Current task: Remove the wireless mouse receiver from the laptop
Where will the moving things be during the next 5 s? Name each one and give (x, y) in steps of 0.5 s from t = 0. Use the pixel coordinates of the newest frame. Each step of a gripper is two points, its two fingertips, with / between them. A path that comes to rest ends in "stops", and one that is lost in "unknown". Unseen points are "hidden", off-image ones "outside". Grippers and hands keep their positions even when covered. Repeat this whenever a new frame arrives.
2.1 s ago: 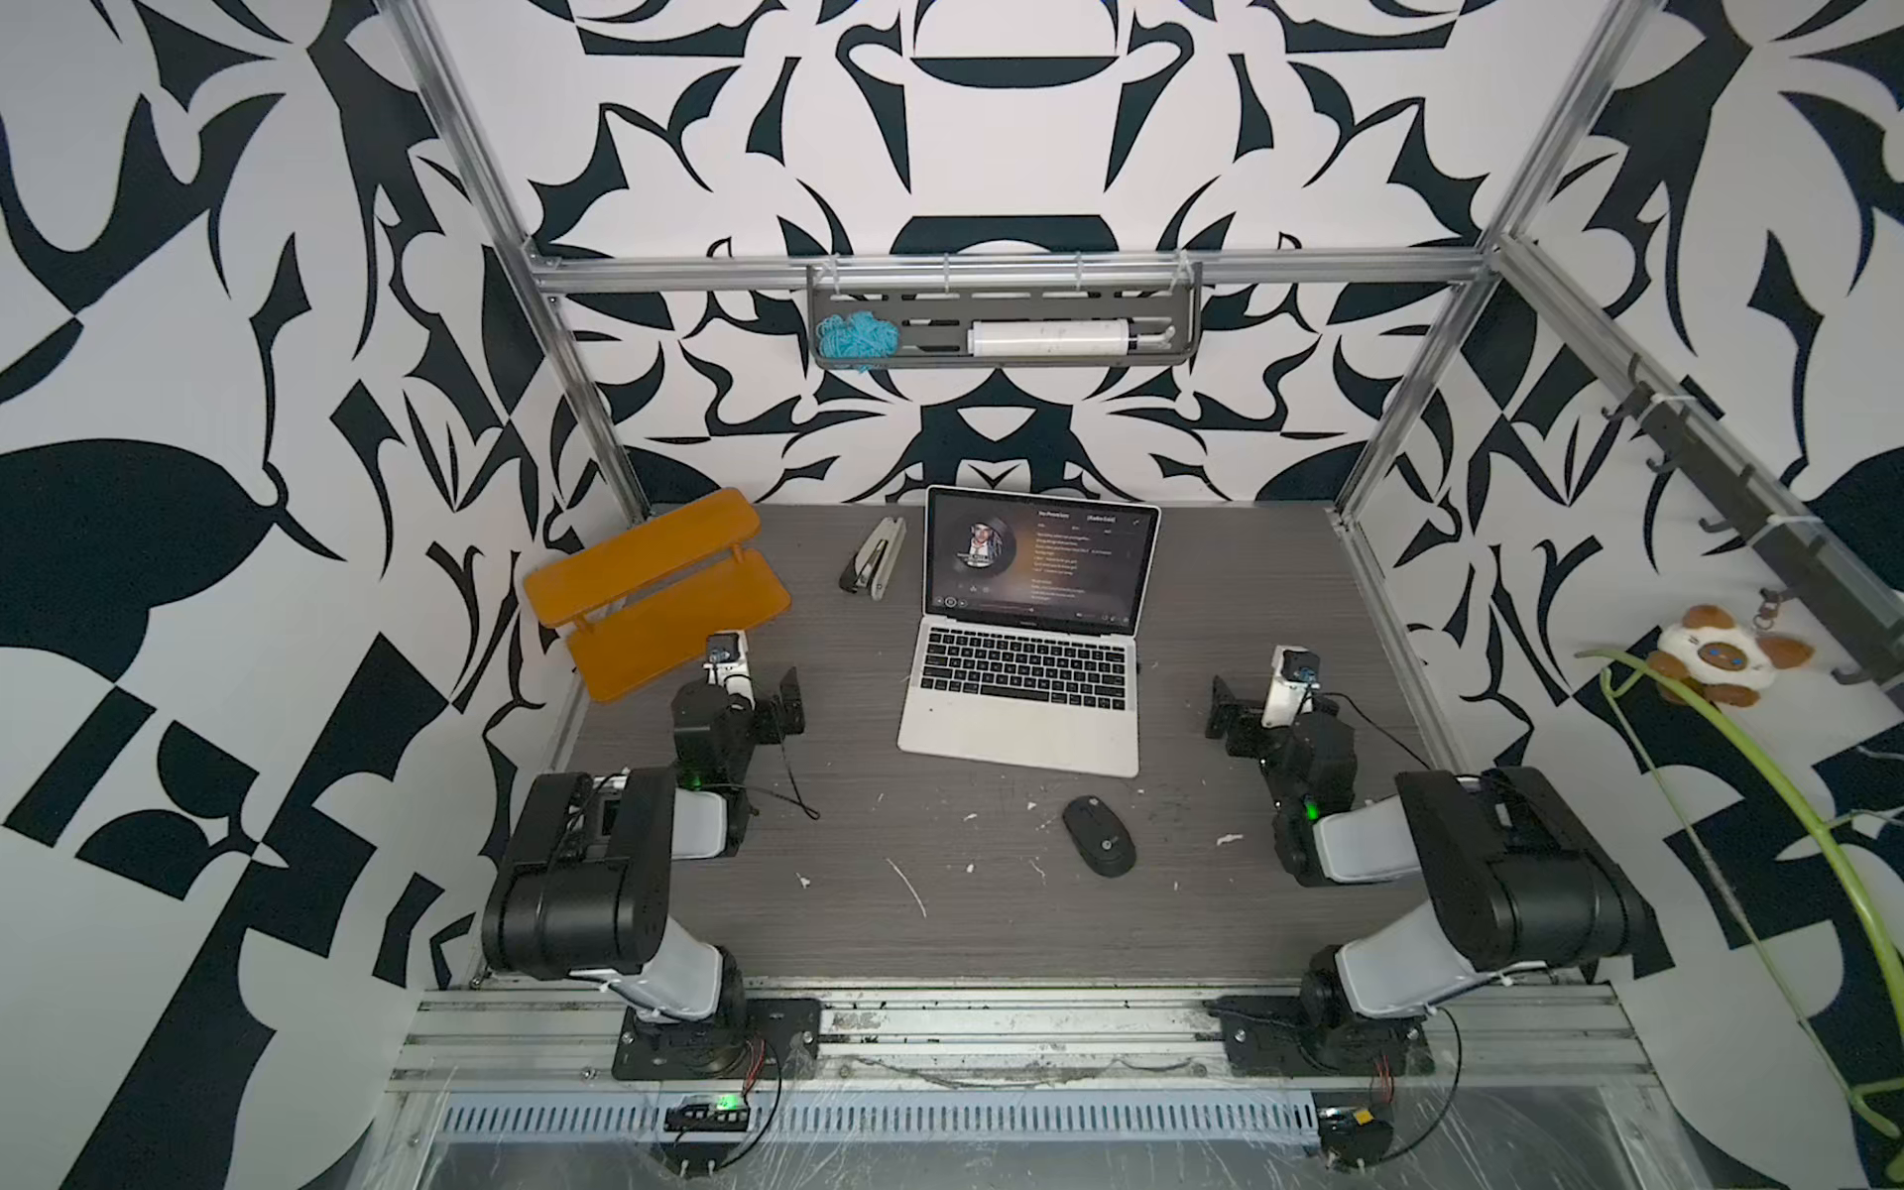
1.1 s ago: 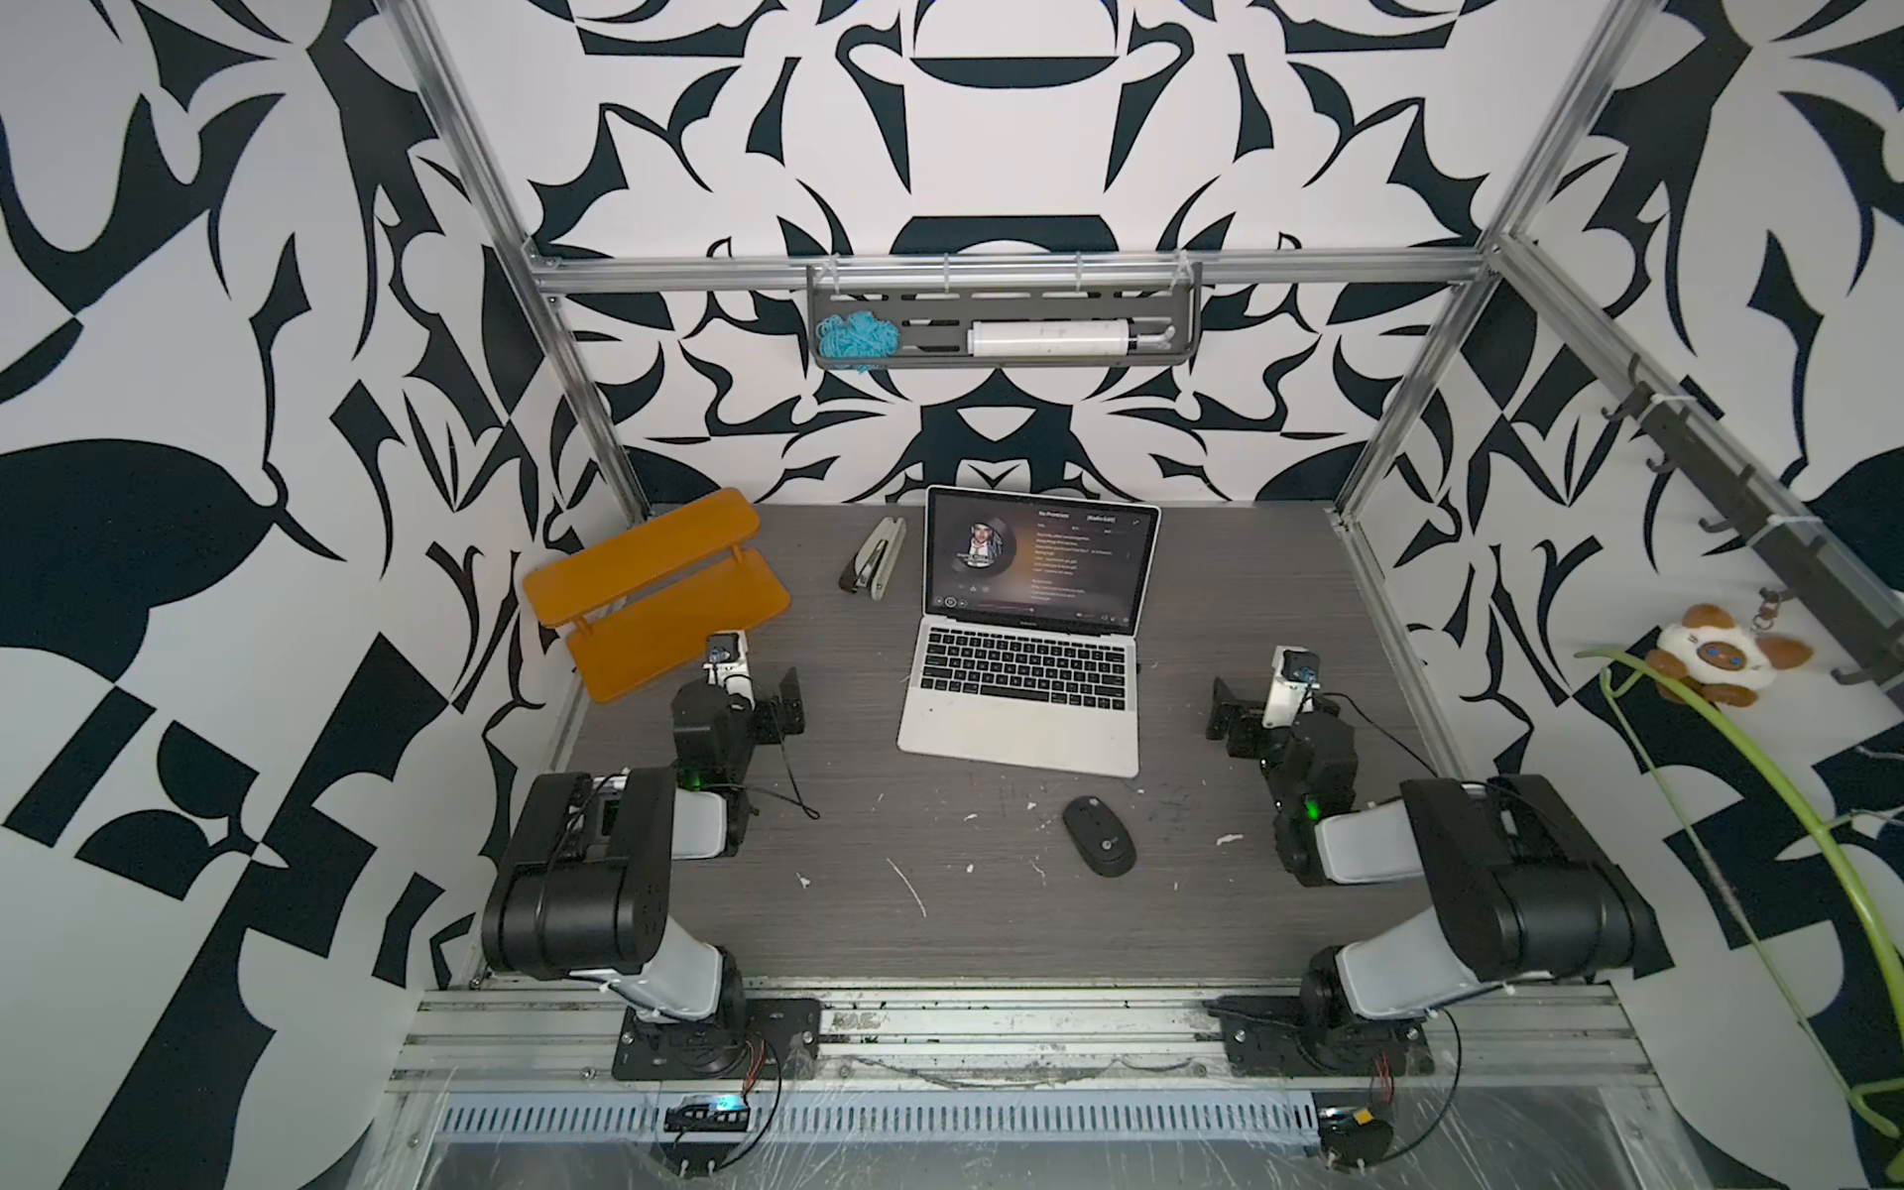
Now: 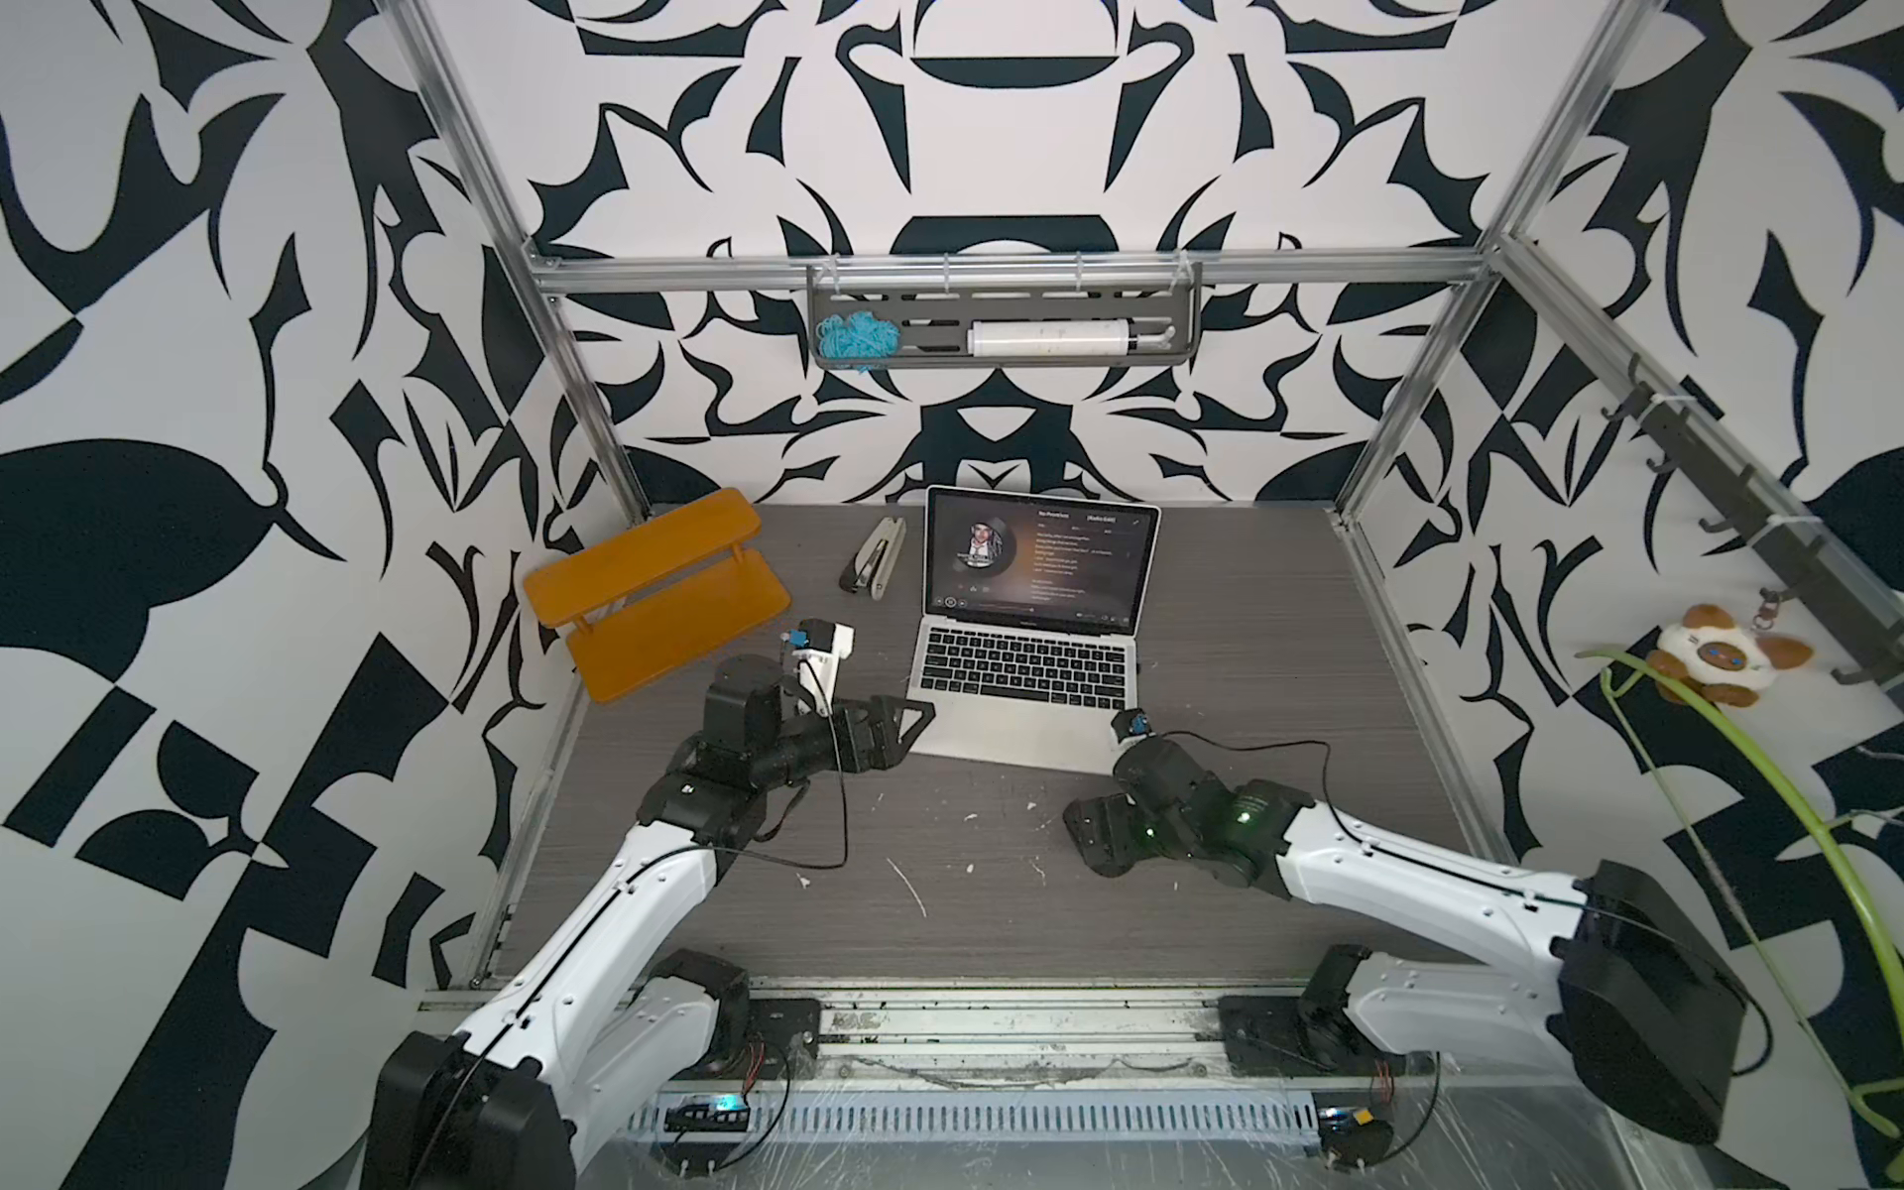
black wireless mouse: (1098, 836) (1098, 836) (1098, 836) (1092, 845) (1092, 842) (1040, 769) (1017, 745) (1011, 736) (1004, 746) (987, 774) (985, 776)
robot's left gripper: (880, 706)/(930, 708) (885, 743)/(934, 746) (884, 753)/(933, 755) (885, 754)/(934, 755) (884, 755)/(933, 755) (896, 671)/(947, 680) (921, 672)/(966, 677) (929, 661)/(961, 721) (953, 673)/(955, 769) (964, 701)/(956, 783) (971, 718)/(962, 786)
robot's right gripper: (1077, 820)/(1146, 805) (1064, 839)/(1130, 819) (1063, 840)/(1114, 821) (1059, 852)/(1112, 832) (1070, 852)/(1109, 839) (1022, 738)/(1044, 724) (1007, 752)/(1021, 735) (1004, 744)/(1008, 731) (1002, 752)/(996, 756) (986, 771)/(981, 775) (984, 778)/(977, 781)

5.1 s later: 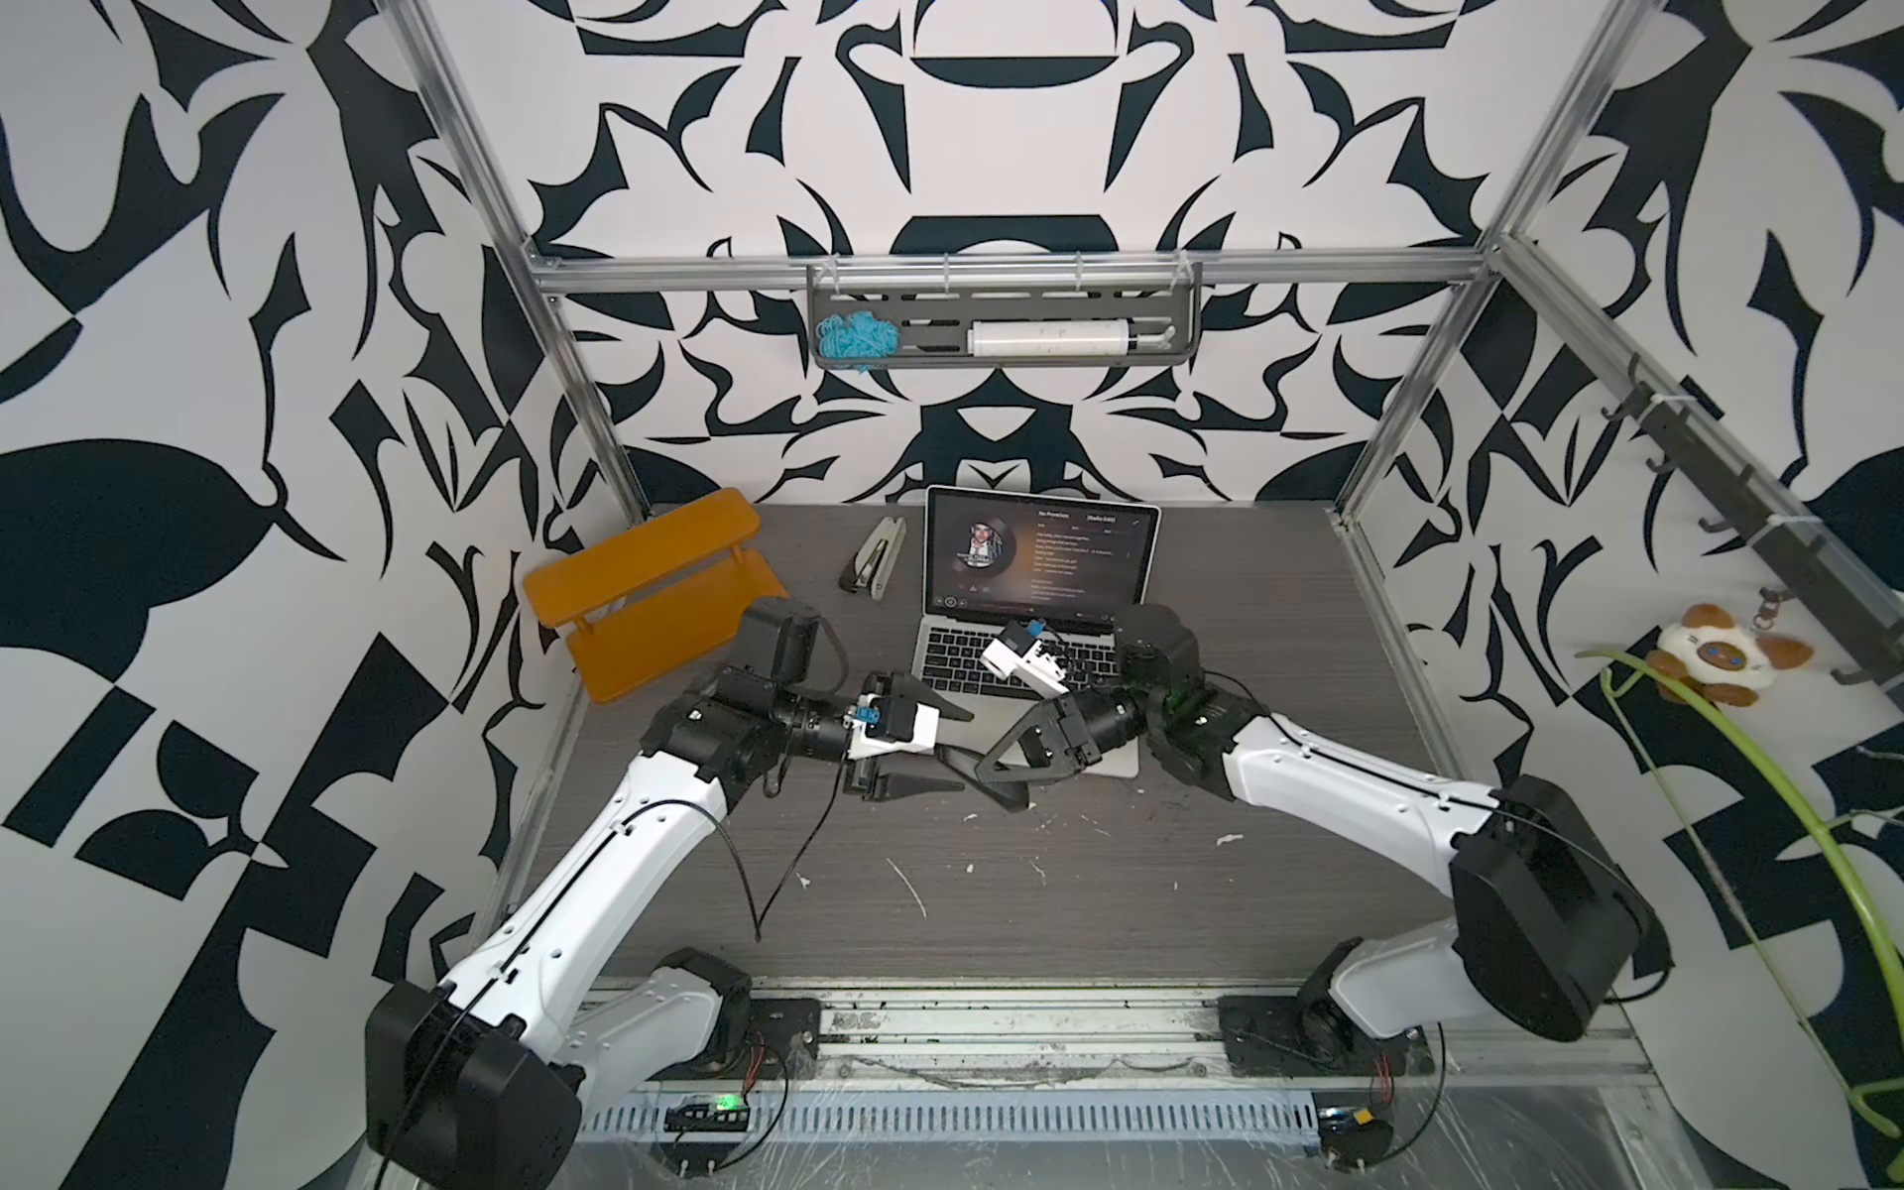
black wireless mouse: (985, 776) (987, 776) (989, 773) (1000, 737) (1013, 685) (1008, 677) (1005, 685) (1002, 689) stops
robot's left gripper: (971, 721)/(962, 785) (972, 735)/(964, 782) (970, 756)/(966, 777) (977, 739)/(975, 759) (997, 654)/(1000, 662) (990, 685)/(994, 685) (989, 689)/(993, 689) (989, 695)/(992, 694) (989, 703)/(992, 700) stops
robot's right gripper: (983, 779)/(976, 782) (982, 779)/(974, 781) (984, 777)/(977, 781) (1015, 701)/(1013, 710) (1066, 665)/(1098, 661) (1025, 704)/(1050, 696) (1013, 696)/(1033, 689) (1016, 694)/(1029, 689) (1009, 704)/(1026, 699) stops

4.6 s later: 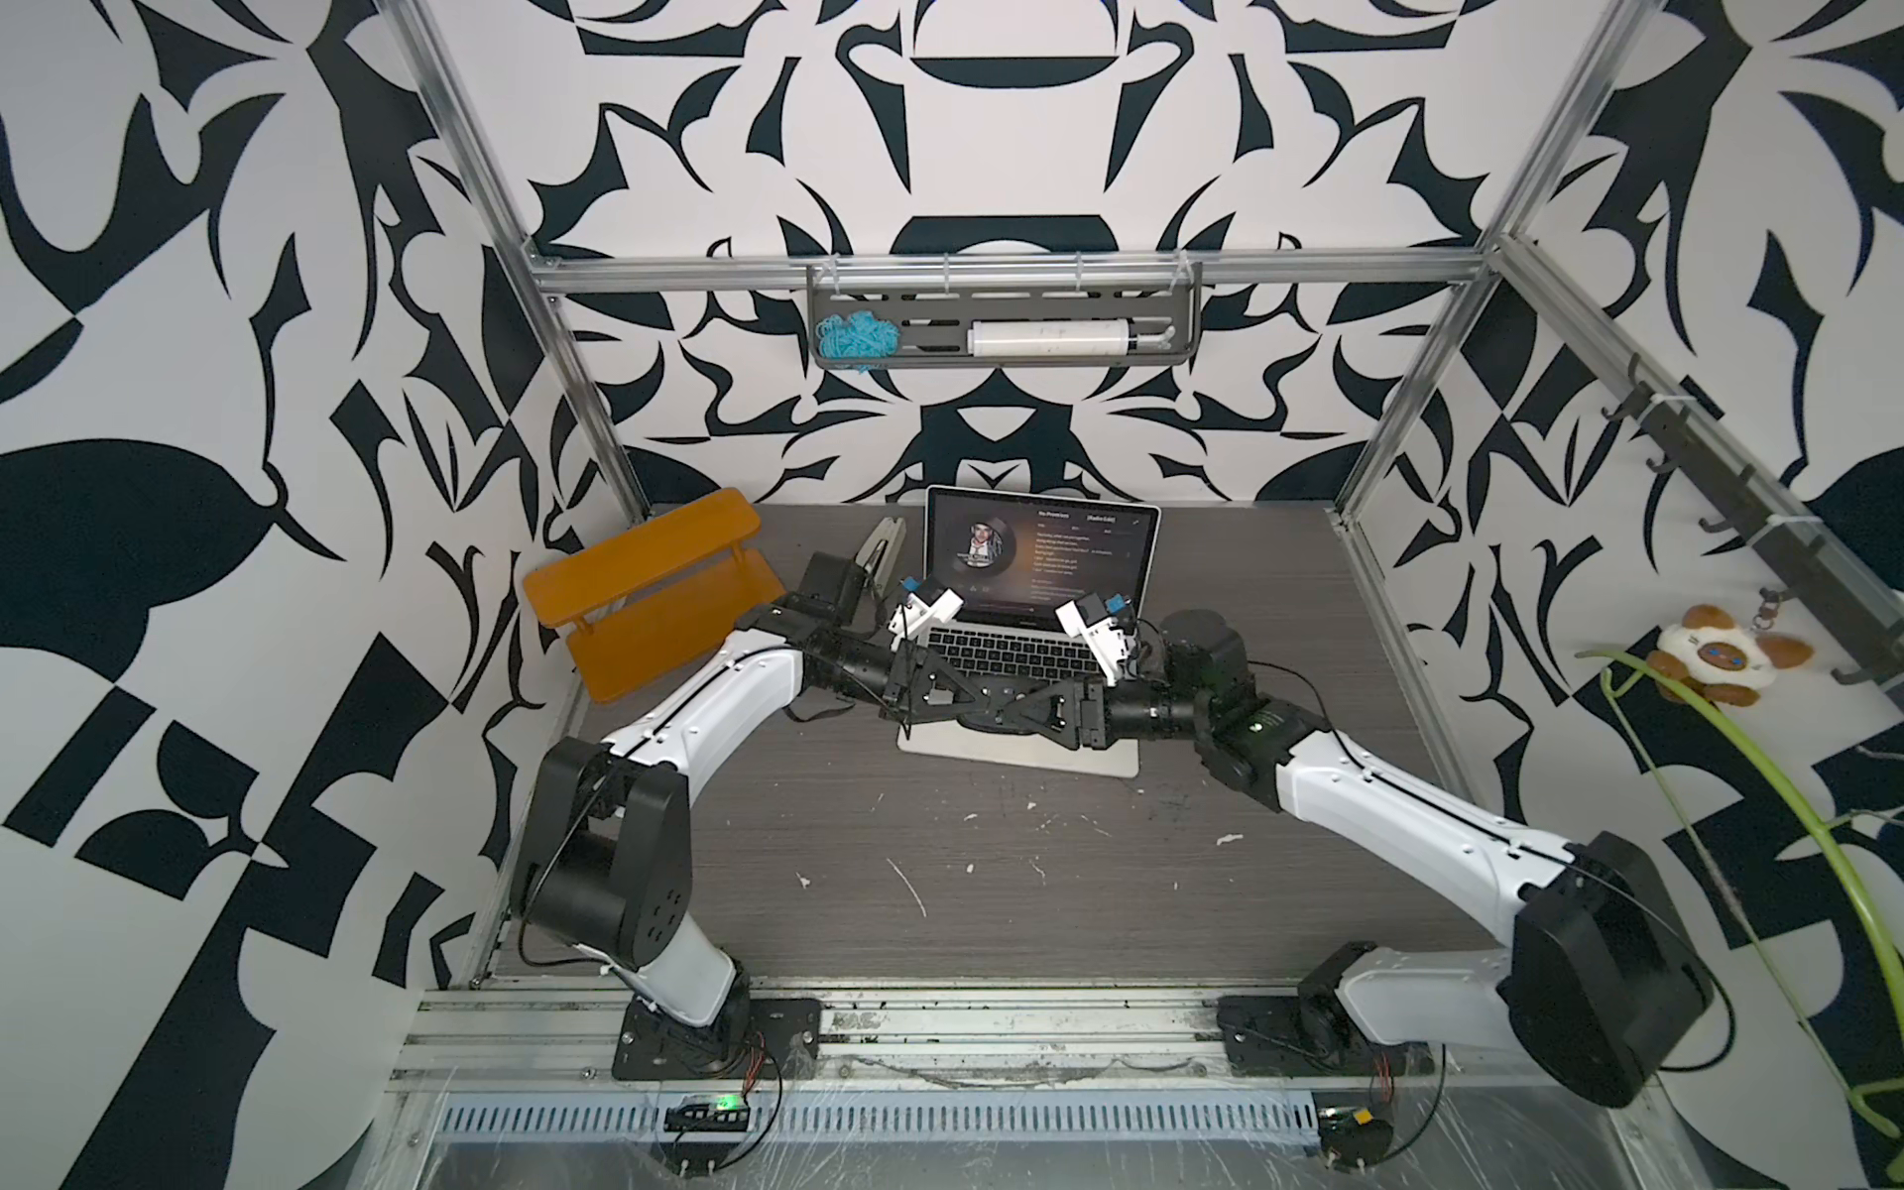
black wireless mouse: (1000, 702) (996, 700) (994, 698) (995, 697) (997, 699) (997, 699) (994, 706) (987, 713) (979, 713) (964, 725) (953, 736)
black mouse battery cover: (1023, 705) (1020, 703) (1017, 701) (1019, 700) (1023, 702) (1026, 702) (1026, 709) (1033, 711) (1043, 715) (1087, 734) (1126, 753)
robot's left gripper: (982, 709)/(984, 706) (978, 709)/(981, 706) (979, 705)/(982, 702) (980, 705)/(982, 702) (980, 706)/(982, 702) (979, 706)/(982, 702) (977, 711)/(980, 708) (971, 719)/(975, 716) (961, 714)/(965, 710) (944, 722)/(950, 717) (938, 737)/(945, 731)
robot's right gripper: (1013, 712)/(1025, 707) (1014, 713)/(1027, 707) (1006, 710)/(1021, 705) (1009, 706)/(1029, 701) (1025, 708)/(1045, 705) (1034, 714)/(1049, 711) (1036, 717)/(1044, 716) (1033, 714)/(1033, 714) (1031, 712)/(1031, 712) (1059, 704)/(1059, 704) (1140, 728)/(1140, 728)

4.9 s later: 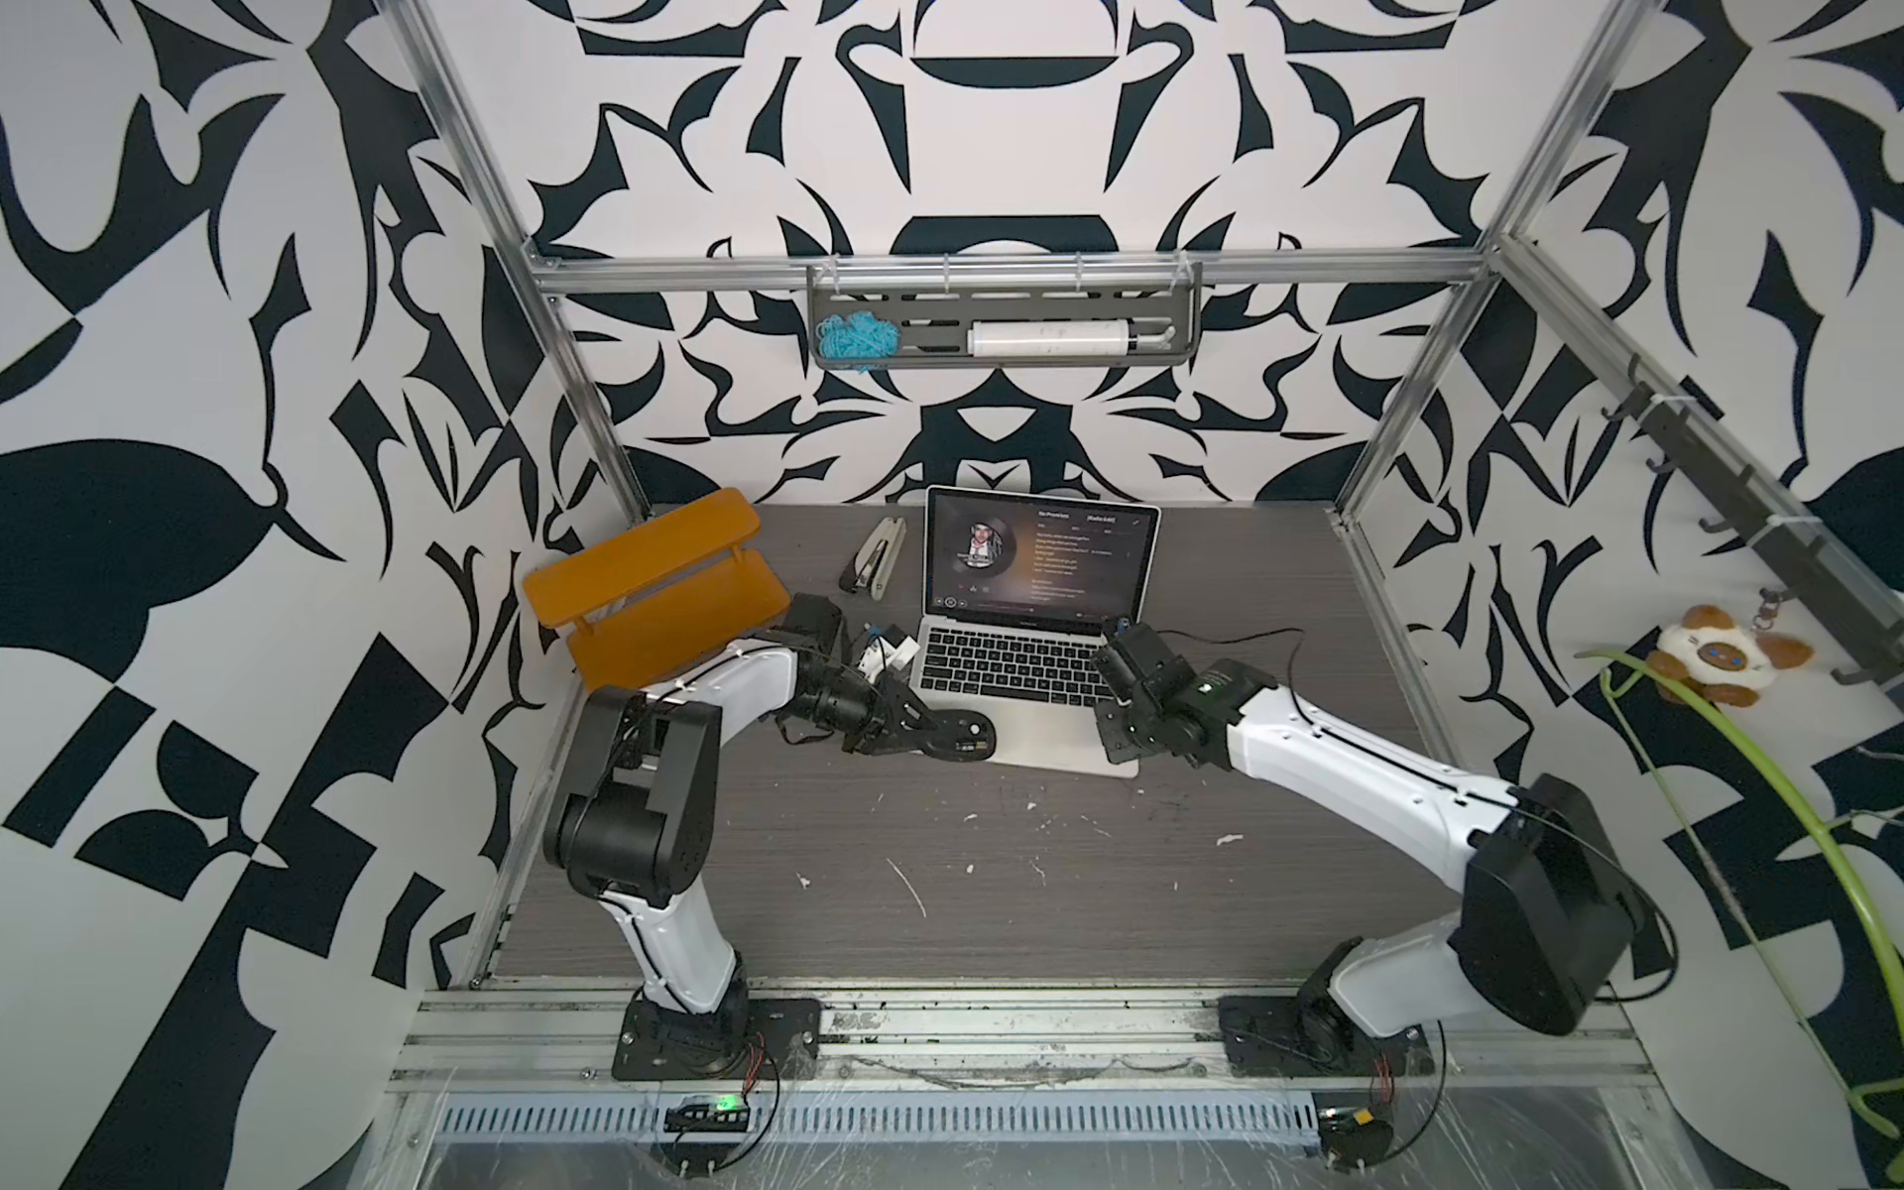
black wireless mouse: (952, 735) (956, 739) (969, 760) (986, 787) stops
black mouse battery cover: (1122, 750) (1142, 765) (1181, 771) (1223, 766) stops
robot's left gripper: (938, 740)/(945, 734) (939, 730)/(946, 724) (965, 778)/(973, 773) (971, 790)/(979, 786) (966, 800)/(990, 786) (931, 776)/(975, 758) (892, 667)/(945, 658) (896, 674)/(937, 673) stops
robot's right gripper: (1126, 723)/(1126, 723) (1162, 752)/(1162, 752) (1180, 762)/(1180, 762) (1144, 754)/(1177, 745) (1147, 685)/(1198, 683) (1162, 623)/(1214, 618) (1158, 680)/(1195, 648) (1153, 700)/(1171, 669) (1152, 678)/(1164, 651) (1142, 680)/(1151, 654) (1139, 678)/(1143, 653)

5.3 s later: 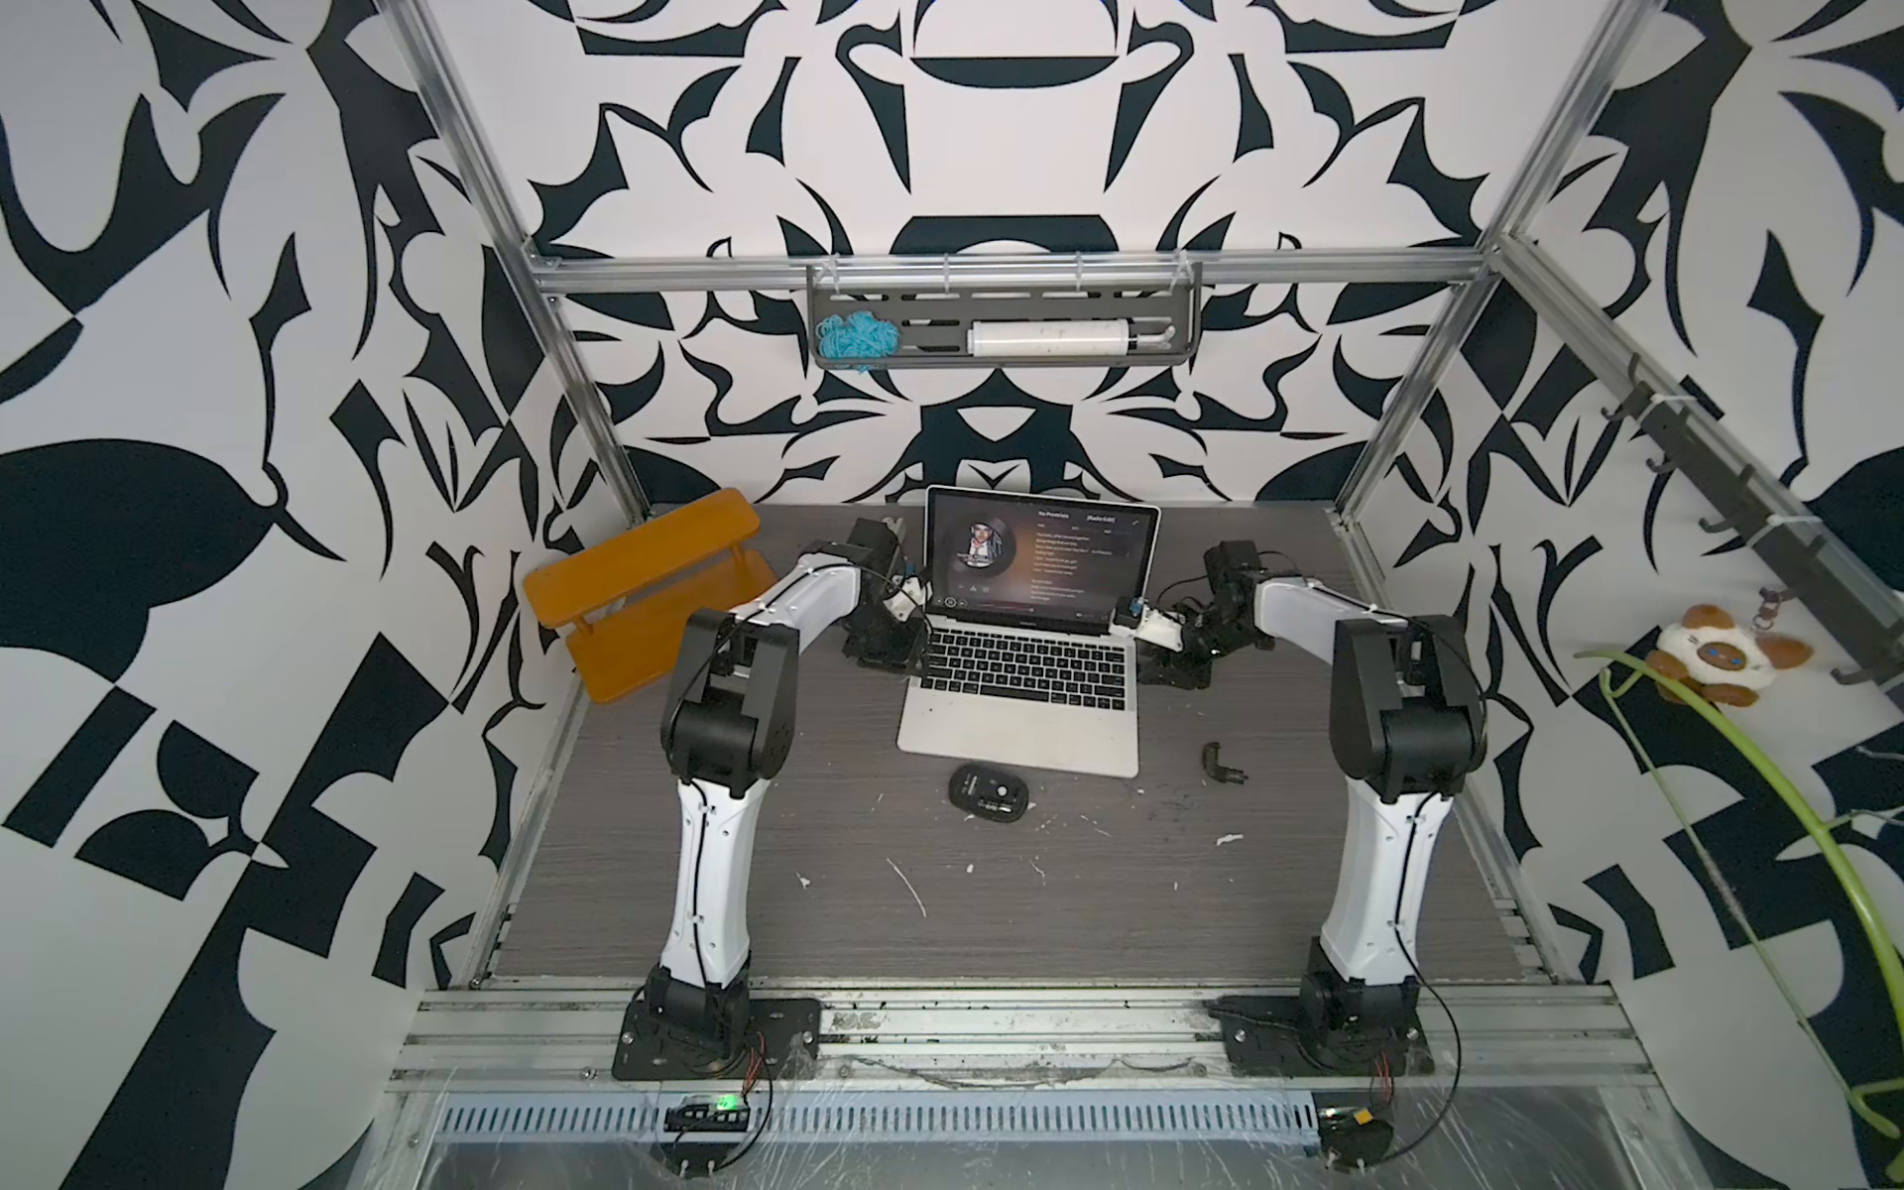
robot's right gripper: (1138, 681)/(1140, 657) (1129, 685)/(1129, 666) (1128, 688)/(1129, 669) (1127, 679)/(1128, 677) (1128, 690)/(1128, 690) (1143, 684)/(1143, 684) (1137, 702)/(1143, 668) (1128, 685)/(1130, 655) (1127, 681)/(1128, 672) (1129, 678)/(1130, 672) (1157, 692)/(1157, 692)

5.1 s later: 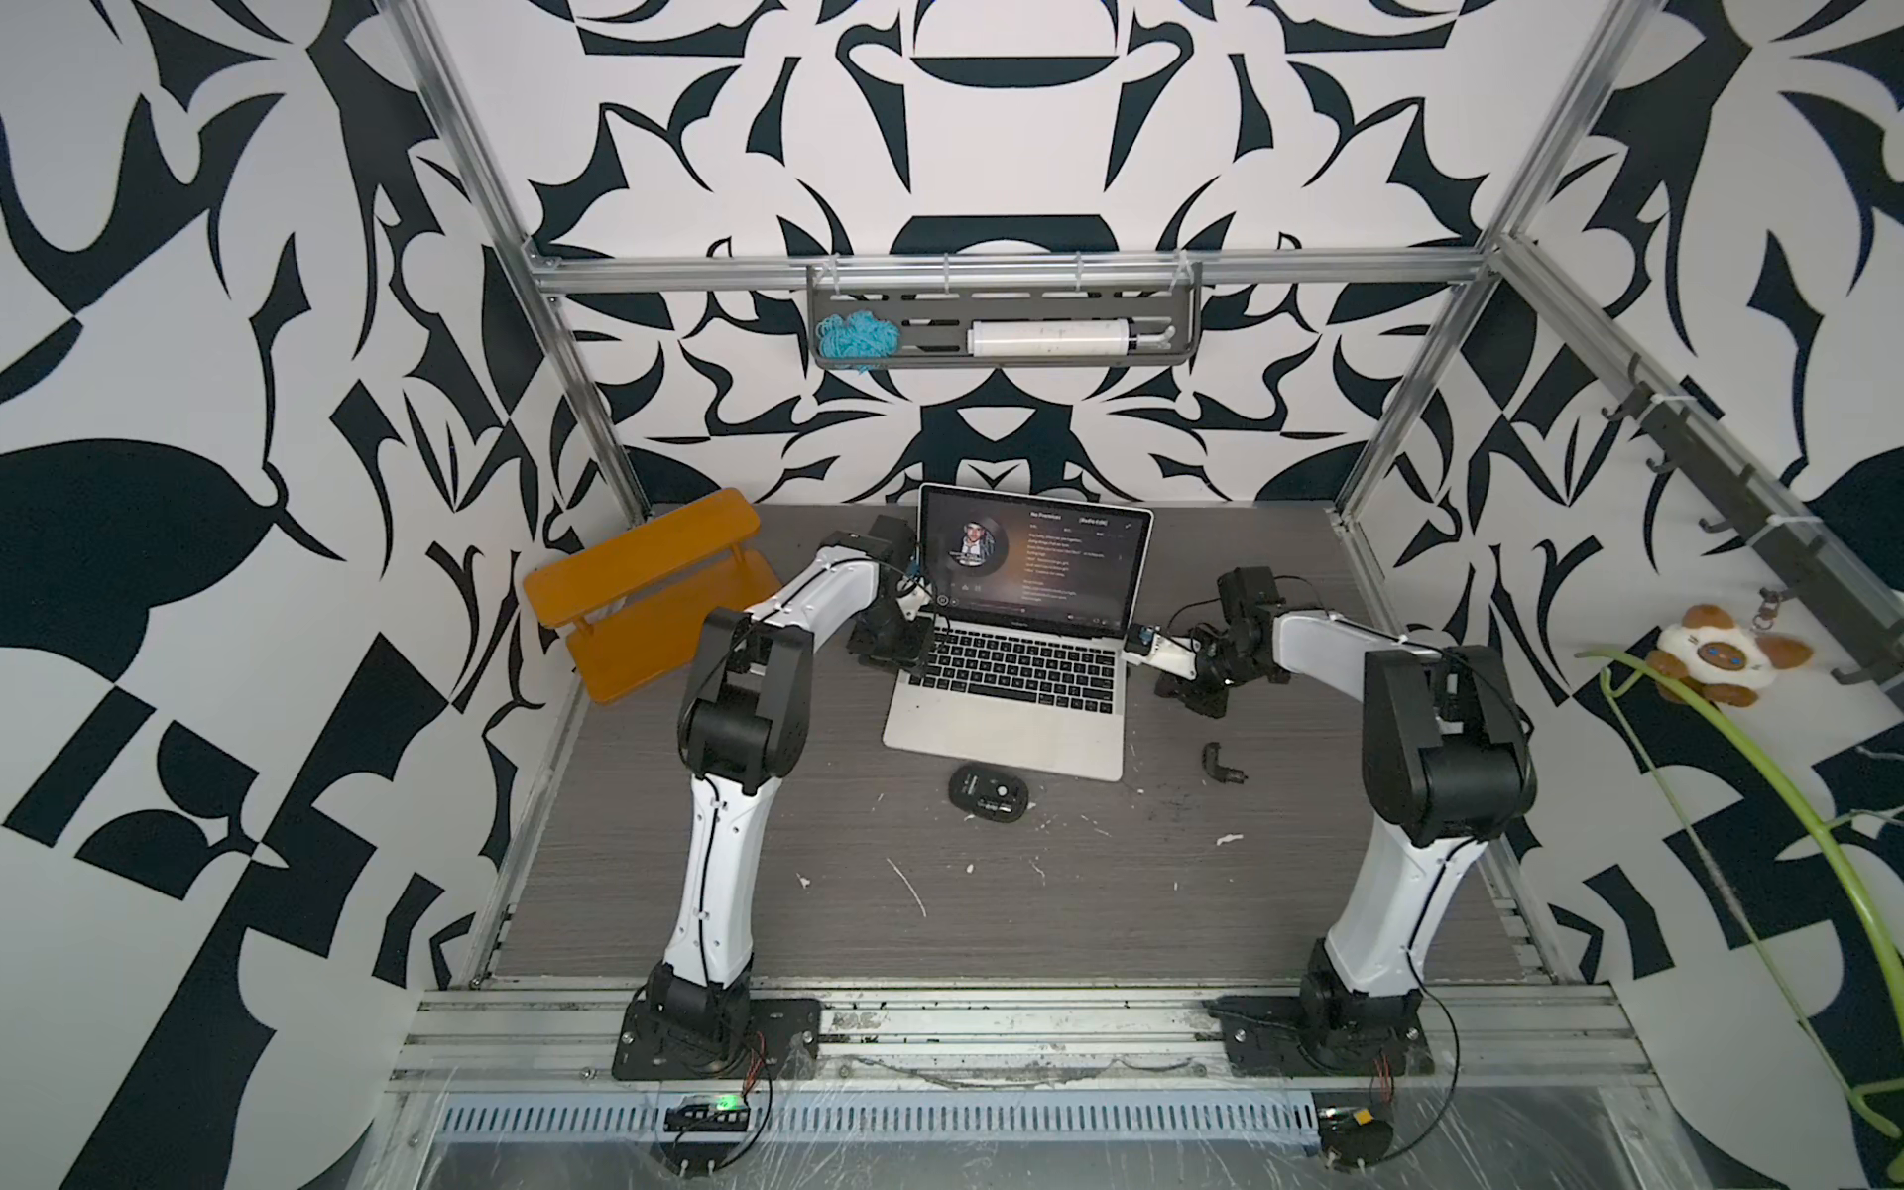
small USB receiver: (1128, 672) (1128, 672) (1127, 672) (1125, 672) (1126, 673) (1124, 677) (1088, 686) (1047, 693) (990, 693) (973, 690) (973, 690)
robot's left gripper: (895, 674)/(921, 678) (894, 674)/(920, 679) (893, 675)/(919, 679) (893, 676)/(918, 681) (895, 679)/(919, 684) (894, 679)/(920, 685) (888, 698)/(924, 696) (926, 682)/(949, 668) (957, 683)/(974, 674) (976, 686)/(988, 680) (982, 686)/(989, 682)
robot's right gripper: (1157, 693)/(1158, 690) (1129, 689)/(1132, 659) (1126, 685)/(1127, 660) (1123, 678)/(1123, 673) (1128, 677)/(1128, 671) (1140, 680)/(1141, 674) (1149, 680)/(1150, 674) (1047, 697)/(1048, 690) (1004, 697)/(1005, 690) stops

